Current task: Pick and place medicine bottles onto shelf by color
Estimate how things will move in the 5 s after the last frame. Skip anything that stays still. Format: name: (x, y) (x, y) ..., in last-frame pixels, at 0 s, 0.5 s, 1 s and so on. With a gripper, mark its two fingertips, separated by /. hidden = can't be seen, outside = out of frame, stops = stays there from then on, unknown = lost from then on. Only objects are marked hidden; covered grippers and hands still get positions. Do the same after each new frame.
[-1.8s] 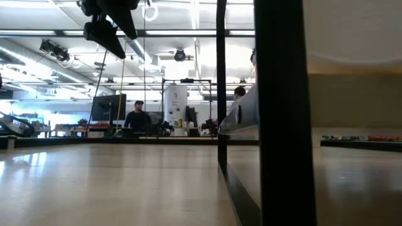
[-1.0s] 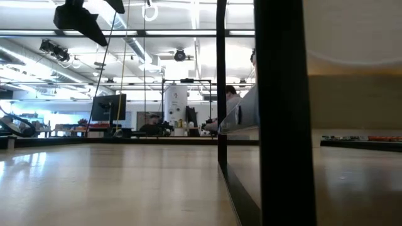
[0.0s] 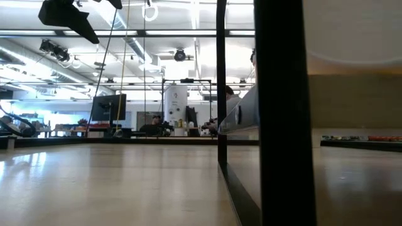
amber pill bottle with white cap: (359, 30) (356, 30) (353, 30) (364, 19) (361, 14) hidden hidden hidden hidden hidden hidden
robot's left gripper: (98, 44)/(120, 11) (98, 44)/(122, 12) (98, 44)/(122, 12) (98, 44)/(122, 11) (97, 45)/(121, 12) (100, 43)/(123, 9) outside outside outside outside outside
robot's right gripper: outside/(311, 17) outside/(291, 25) outside/(274, 24) outside/(322, 58) outside/(324, 59) outside outside outside outside outside outside

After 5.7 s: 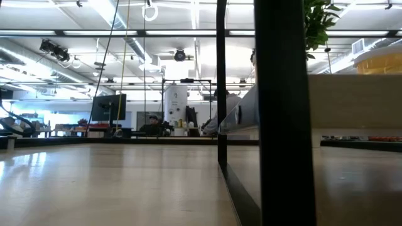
amber pill bottle with white cap: hidden hidden (233, 50) (230, 78) (226, 124) (229, 131) (230, 133) stops
robot's left gripper: outside outside (230, 11)/(235, 3) (226, 80)/(238, 75) (219, 117)/(233, 116) (221, 126)/(236, 126) (220, 121)/(243, 119) (228, 85)/(253, 74) (198, 55)/(213, 47) (144, 35)/(151, 28) (104, 60)/(119, 50)
robot's right gripper: outside outside outside outside outside outside outside outside outside outside/(282, 18) (242, 57)/(237, 67)

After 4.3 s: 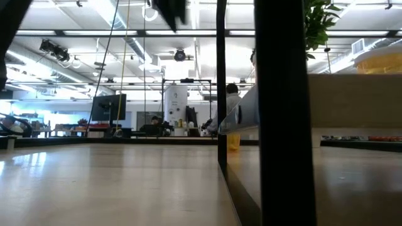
amber pill bottle with white cap: (230, 134) (230, 134) (230, 134) (230, 134) (230, 134) (230, 134) (230, 134) (237, 134) hidden (332, 2) (341, 5)
robot's left gripper: (178, 34)/(188, 26) (116, 49)/(130, 38) (103, 68)/(118, 59) (100, 71)/(115, 62) (100, 71)/(116, 62) (100, 71)/(116, 62) (100, 71)/(116, 62) (100, 71)/(116, 62) (105, 70)/(120, 61) (111, 67)/(127, 57) (111, 67)/(127, 57)
robot's right gripper: outside/(285, 18) (258, 25)/(252, 40) (235, 90)/(230, 98) (229, 114)/(227, 120) (241, 127)/(238, 132) (232, 125)/(233, 130) (230, 125)/(230, 129) (243, 117)/(243, 121) (294, 29)/(286, 48) outside outside

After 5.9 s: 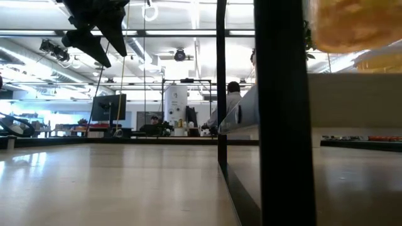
amber pill bottle with white cap: (358, 11) (351, 19) (343, 27) (343, 29) (345, 29) stops
robot's left gripper: (110, 67)/(126, 57) (110, 67)/(126, 57) (110, 67)/(126, 57) (110, 67)/(126, 57) (110, 67)/(126, 57) (110, 67)/(126, 56) (111, 67)/(126, 55) (137, 1)/outside (122, 12)/(122, 12) (117, 41)/(117, 41) (102, 38)/(102, 38)
robot's right gripper: outside outside/(354, 36) outside/(326, 40) outside/(317, 45) outside/(312, 32) outside/(323, 3) outside outside (297, 25)/(297, 25) (297, 73)/(297, 73) (298, 77)/(298, 77)

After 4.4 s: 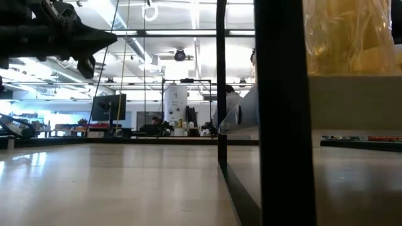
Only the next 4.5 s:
robot's left gripper: (118, 39)/(118, 39) (106, 41)/(106, 41) (104, 45)/(103, 42) stops
robot's right gripper: (295, 67)/(295, 67) (298, 77)/(298, 77) stops

